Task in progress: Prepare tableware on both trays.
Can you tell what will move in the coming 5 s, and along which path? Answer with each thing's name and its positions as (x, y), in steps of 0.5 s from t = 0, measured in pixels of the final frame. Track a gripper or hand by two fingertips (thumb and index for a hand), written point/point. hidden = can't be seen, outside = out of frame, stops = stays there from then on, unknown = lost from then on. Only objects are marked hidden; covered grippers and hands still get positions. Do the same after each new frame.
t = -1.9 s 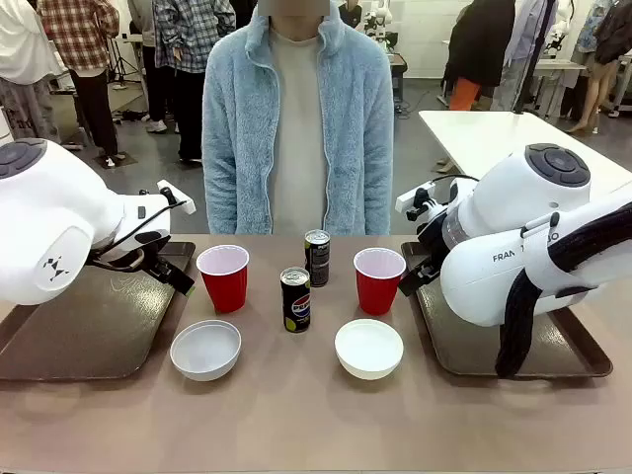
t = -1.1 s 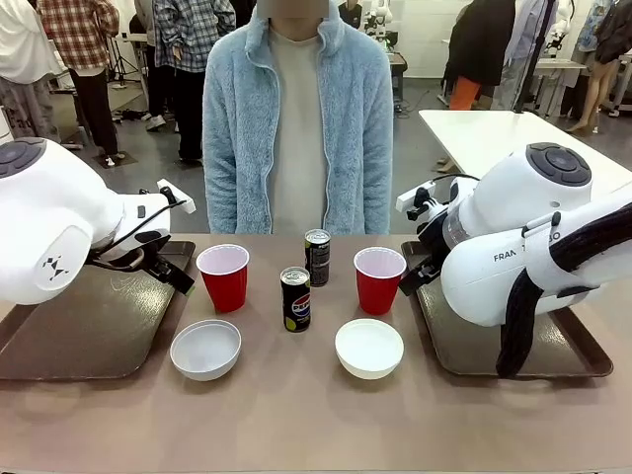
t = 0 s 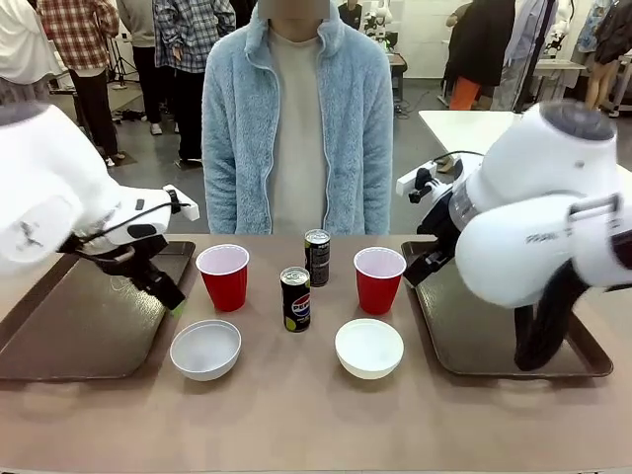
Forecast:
red plastic cup: (223, 277) (223, 277) (223, 277) (223, 277) (223, 277) (223, 277) (223, 277) (225, 278) (256, 192) (275, 133) (175, 180)
hand on the left: outside outside outside outside outside (232, 225)/(225, 231) (239, 251)/(200, 275) (248, 267)/(200, 285) (277, 201)/(230, 213) (293, 158)/(267, 159) (200, 185)/(162, 198)
robot's left gripper: (180, 310)/(149, 285) (116, 337)/(84, 309) (123, 328)/(94, 311) (52, 249)/(53, 278) (5, 246)/outside outside stops
robot's right gripper: (444, 255)/(411, 280) (491, 296)/(453, 322) (487, 295)/(451, 312) (551, 285)/(538, 262) (597, 310)/(591, 278) (610, 306)/(601, 271) (612, 307)/(603, 272) (607, 307)/(596, 273) (557, 267)/(509, 249) (456, 294)/(399, 299) (407, 292)/(359, 291)

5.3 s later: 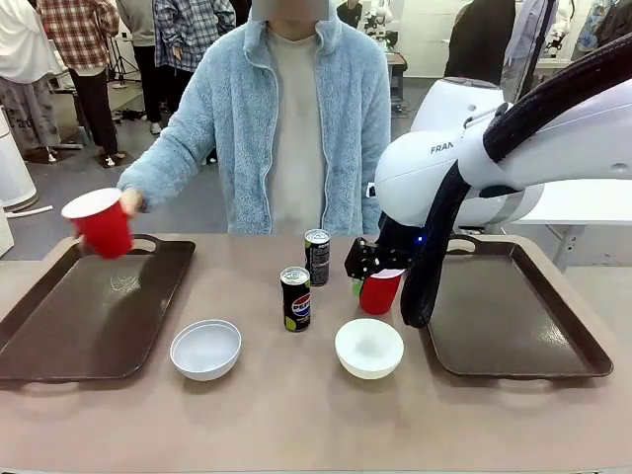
red plastic cup: (99, 223) (92, 235) (86, 248) (79, 260) stops
white bowl: (369, 349) (369, 349) (369, 349) (369, 349) (372, 336) (381, 296) (448, 266) (499, 263) (504, 277) (499, 294) (525, 325)
black Pepsi can: (317, 258) (317, 258) (317, 258) (317, 258) (317, 258) (317, 258) (317, 258) (317, 258) (359, 233) (412, 203) (460, 224)
hand on the right: outside outside outside outside outside outside (365, 231)/(375, 239) (335, 229)/(351, 246) (360, 212)/(380, 225) (401, 193)/(425, 196) (445, 221)/(475, 218)
robot's right gripper: (406, 293)/(359, 291) (417, 297)/(369, 297) (426, 327)/(384, 333) (419, 339)/(390, 342) (404, 333)/(400, 334) (409, 304)/(407, 304) (482, 259)/(480, 258) (538, 264)/(536, 263) (534, 285)/(532, 285) (527, 304)/(525, 303) (535, 316)/(533, 315)

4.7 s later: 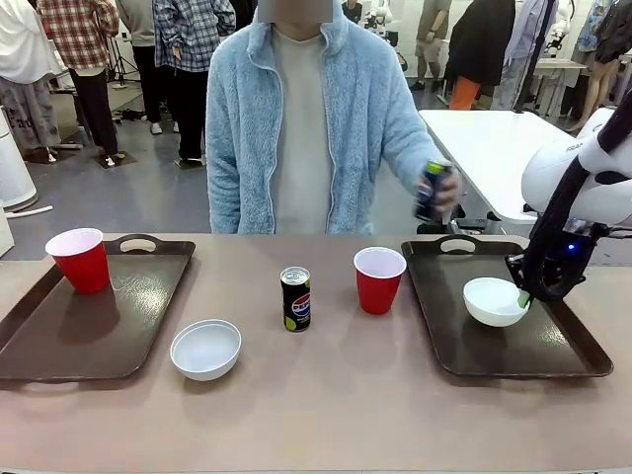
white bowl: (497, 301) (544, 342) (541, 344) (504, 315) (490, 309) stops
black Pepsi can: (433, 191) (479, 246) (488, 257) stops
hand on the left: outside outside outside outside outside outside outside outside (234, 206)/(228, 218) (292, 258)/(272, 293) (310, 284)/(295, 303)
hand on the right: (418, 185)/(442, 185) (464, 245)/(498, 240) (487, 223)/(504, 218) outside outside outside outside outside outside outside outside
robot's right gripper: (526, 305)/(524, 304) (577, 341)/(575, 341) (580, 335)/(578, 335) (531, 312)/(529, 312) (526, 313)/(512, 311) (540, 306)/(500, 299) (559, 271)/(508, 265) (561, 273)/(511, 267) (560, 273)/(510, 268) (564, 266)/(519, 248) outside/(626, 172)

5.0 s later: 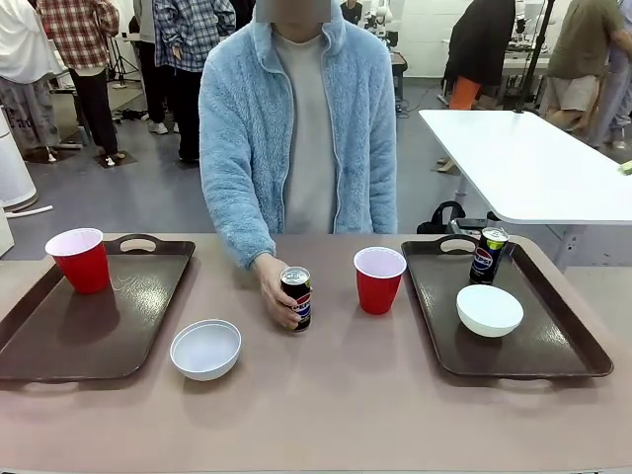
black Pepsi can: (296, 299) (283, 231) (267, 227) (250, 223) (234, 219) (165, 257) (110, 286) stops
hand on the left: (310, 284)/(295, 303) (292, 214)/(275, 249) (275, 209)/(259, 239) (258, 203)/(243, 229) (241, 198)/(226, 219) (175, 245)/(148, 253) (122, 282)/(85, 279) outside outside outside outside
robot's left gripper: outside (12, 226)/outside (81, 225)/(51, 243) (127, 262)/(88, 257) (139, 305)/(101, 287) (32, 329)/(0, 303) (24, 331)/outside (44, 325)/(9, 301) (133, 319)/(82, 303) (170, 331)/(118, 319) (190, 348)/(143, 336)
robot's right gripper: outside/(626, 172) outside outside stops

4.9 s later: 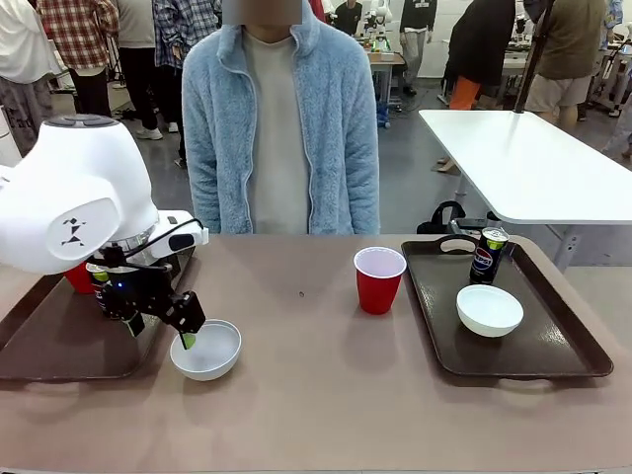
greyish white bowl: (205, 350) (205, 350) (206, 353) (206, 357) (195, 359) (138, 310) (71, 301) (58, 309) (72, 312) (82, 321) (89, 330)
red plastic cup: (379, 279) (379, 279) (379, 280) (379, 280) (382, 256) (417, 234) (445, 255) (449, 260) stops
hand on the right: outside outside outside (361, 279)/(401, 294) (362, 254)/(402, 271) (395, 229)/(437, 243) (419, 258)/(464, 255) (435, 222)/(454, 219) outside outside outside
robot's left gripper: (188, 344)/(142, 332) (194, 357)/(156, 347) (194, 359)/(167, 351) (184, 358)/(178, 356) (173, 357)/(171, 357) (120, 309)/(118, 309) (47, 301)/(45, 301) (30, 309)/(28, 309) (50, 310)/(48, 310) (60, 329)/(58, 329) (76, 331)/(58, 330)

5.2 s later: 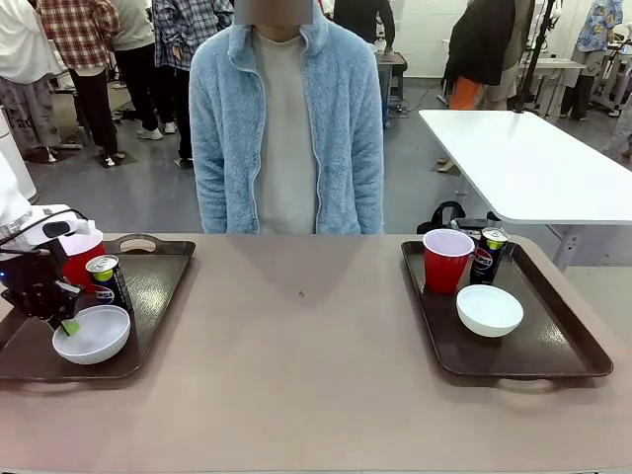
robot's left gripper: (86, 329)/(47, 326) (84, 310)/(53, 306) (69, 303)/(26, 296) (57, 306)/(9, 299) (59, 302)/(12, 296) (25, 220)/outside outside outside outside stops

